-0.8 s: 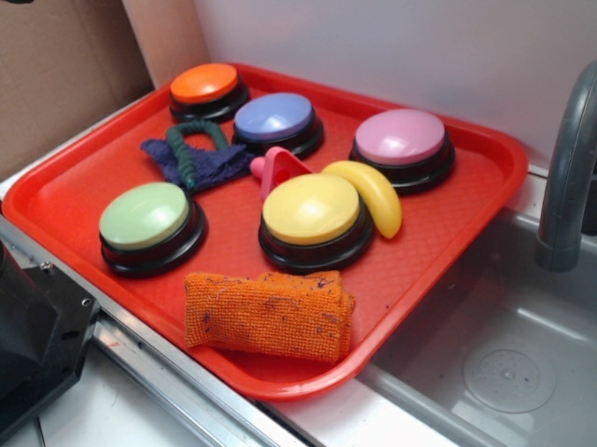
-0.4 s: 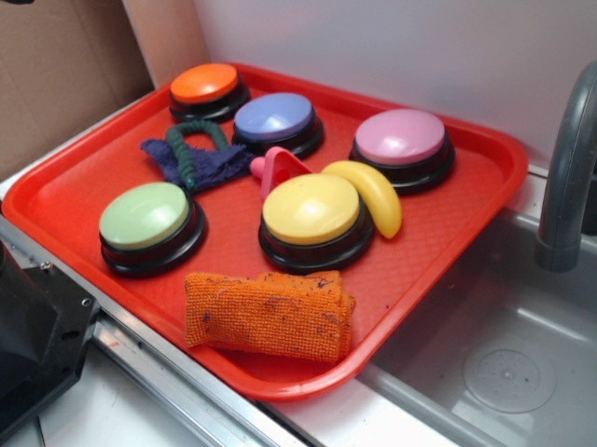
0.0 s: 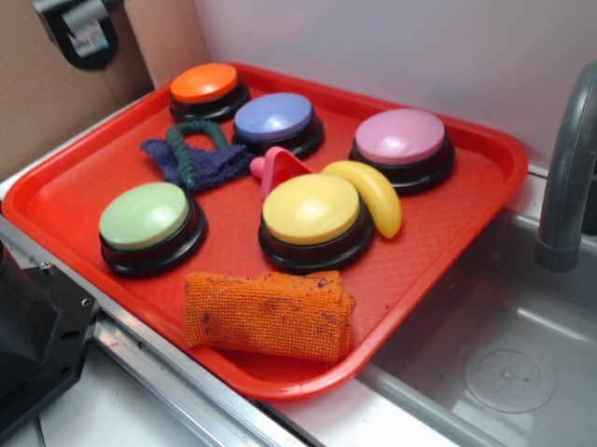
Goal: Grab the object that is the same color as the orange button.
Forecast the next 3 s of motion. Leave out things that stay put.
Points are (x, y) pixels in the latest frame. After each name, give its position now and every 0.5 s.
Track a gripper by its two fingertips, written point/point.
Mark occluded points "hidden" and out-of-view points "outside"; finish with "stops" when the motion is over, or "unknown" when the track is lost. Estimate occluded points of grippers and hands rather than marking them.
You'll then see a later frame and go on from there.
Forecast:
folded orange cloth: (270, 315) (270, 315) (270, 315) (265, 315) (257, 313) (221, 181) (199, 102)
black robot gripper: (94, 67)/(106, 33) (189, 214)/(201, 157) (230, 329)/(239, 247) (237, 371)/(243, 286) (229, 345)/(234, 307) (203, 208)/(208, 176) (187, 126)/(193, 98)

